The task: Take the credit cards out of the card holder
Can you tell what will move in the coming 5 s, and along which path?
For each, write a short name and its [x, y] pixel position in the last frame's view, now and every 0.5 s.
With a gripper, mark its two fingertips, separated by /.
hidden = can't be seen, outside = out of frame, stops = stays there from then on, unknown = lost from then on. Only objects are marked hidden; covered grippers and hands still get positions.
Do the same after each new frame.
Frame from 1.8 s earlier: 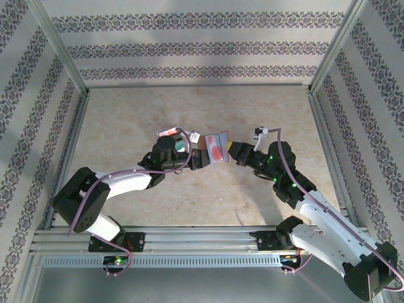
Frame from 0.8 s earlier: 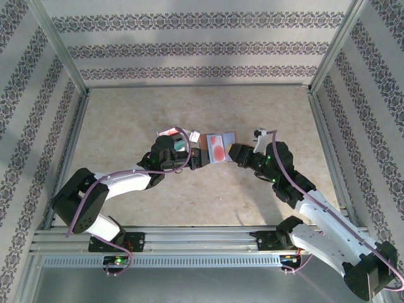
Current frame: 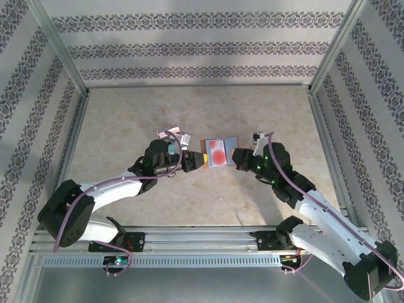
brown card holder: [220, 152] [217, 158] [211, 168] [210, 174] [214, 180] [218, 182] stops
white card with red circles: [218, 153] [211, 160] [206, 170] [204, 177] [210, 181] [213, 182] stops
robot's left gripper: [204, 155]/[208, 156] [178, 154]/[189, 153] [173, 157]/[190, 155] [181, 163]/[195, 163] [185, 164]/[199, 165] [189, 163]/[202, 165] [205, 175]/[216, 180] [205, 183]/[212, 186] [204, 180]/[210, 182] stops
robot's right gripper: [232, 151]/[232, 151] [226, 157]/[226, 157] [219, 164]/[219, 165] [216, 169]/[217, 169] [224, 176]/[226, 177] [227, 176]/[238, 179] [239, 173]/[246, 175] [228, 174]/[234, 175] [225, 176]/[230, 179] [220, 177]/[224, 180] [217, 179]/[221, 181]

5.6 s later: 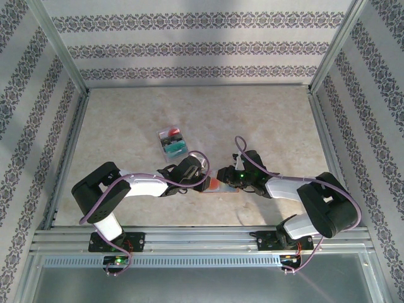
white card with red circles: [213, 181] [214, 180] [215, 180] [215, 179] [216, 179] [216, 179] [217, 179] [217, 179] [223, 177] [222, 170] [214, 173]
robot's left gripper: [204, 180]/[209, 181] [204, 180]/[209, 181] [203, 179]/[208, 180] [203, 179]/[207, 180] [202, 179]/[207, 180] [209, 176]/[214, 177] [211, 179]/[214, 180] [211, 179]/[214, 180] [209, 179]/[213, 180] [203, 161]/[213, 165] [198, 157]/[207, 167]
robot's right gripper: [216, 176]/[219, 178] [215, 177]/[218, 178] [218, 176]/[218, 176] [222, 176]/[222, 176] [222, 176]/[222, 176] [222, 176]/[222, 176] [221, 175]/[222, 176] [220, 177]/[221, 177] [227, 174]/[227, 174] [227, 167]/[228, 167] [215, 172]/[215, 172]

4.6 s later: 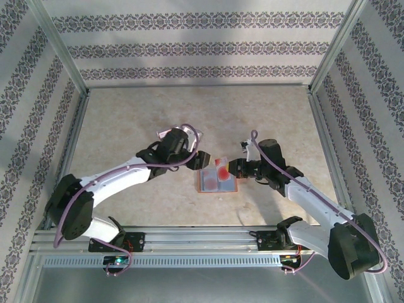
white card with red circles: [222, 169] [212, 174] [209, 170] [209, 164] [208, 158] [209, 156] [207, 159] [202, 164] [199, 169] stops
robot's left gripper: [198, 153]/[209, 158] [199, 161]/[207, 172] [204, 173]/[205, 174] [201, 171]/[201, 171] [202, 159]/[202, 159] [205, 157]/[205, 157] [196, 148]/[202, 154] [192, 135]/[199, 147] [198, 154]/[201, 164] [200, 161]/[202, 167] [201, 166]/[201, 167]
robot's right gripper: [226, 167]/[226, 167] [213, 172]/[213, 172] [212, 173]/[212, 173] [216, 170]/[221, 166] [218, 165]/[223, 162] [212, 160]/[216, 157] [213, 158]/[213, 158] [208, 164]/[208, 164] [204, 169]/[204, 169] [203, 171]/[203, 171] [203, 172]/[203, 172]

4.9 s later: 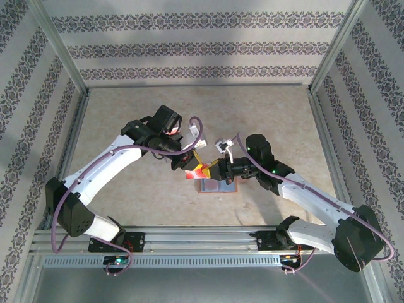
white card with red circles: [198, 172] [192, 163] [180, 142] [171, 130] [171, 131] stops
robot's left gripper: [201, 166]/[201, 167] [196, 164]/[196, 164] [181, 136]/[181, 136] [172, 124]/[172, 124] [172, 131]/[172, 131] [171, 128]/[171, 128] [171, 130]/[172, 131] [171, 130]/[172, 132] [167, 118]/[172, 132] [149, 112]/[167, 124] [137, 135]/[158, 135]
robot's right gripper: [203, 172]/[203, 172] [206, 168]/[209, 163] [212, 159]/[226, 153] [229, 152]/[248, 153] [234, 152]/[254, 155] [234, 152]/[254, 155] [234, 152]/[254, 155] [234, 153]/[254, 156] [231, 158]/[248, 159] [215, 172]/[230, 171] [204, 181]/[218, 178]

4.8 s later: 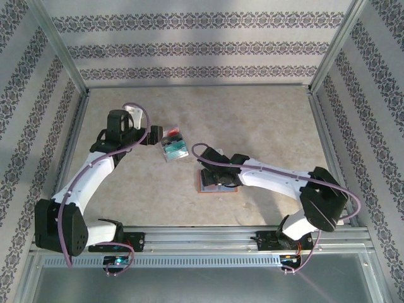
robot's left gripper: [139, 125]/[160, 129] [137, 136]/[158, 134] [138, 137]/[158, 134] [137, 133]/[157, 132] [135, 133]/[156, 133] [164, 148]/[184, 155] [191, 174]/[201, 179] [201, 179]/[205, 180] stops
robot's right gripper: [207, 178]/[221, 175] [204, 184]/[218, 181] [204, 184]/[214, 182] [207, 181]/[215, 180] [220, 180]/[228, 180] [235, 184]/[242, 184] [231, 174]/[238, 175] [218, 176]/[223, 178] [214, 179]/[218, 180] stops

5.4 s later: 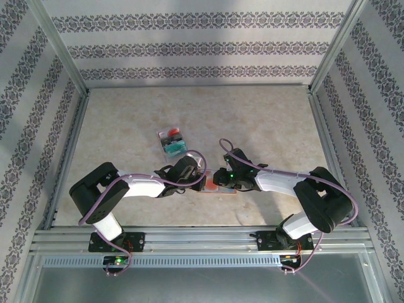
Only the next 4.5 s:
white card with red circles: [211, 181] [211, 181] [211, 180] [212, 179] [213, 178] [212, 178] [212, 178] [213, 177] [215, 177] [221, 177]
robot's right gripper: [215, 181]/[219, 182] [213, 180]/[217, 182] [213, 179]/[216, 180] [216, 178]/[217, 178] [217, 175]/[219, 176] [216, 174]/[218, 176] [213, 175]/[215, 176] [215, 174]/[216, 175] [218, 174]/[218, 175] [224, 174]/[224, 175]

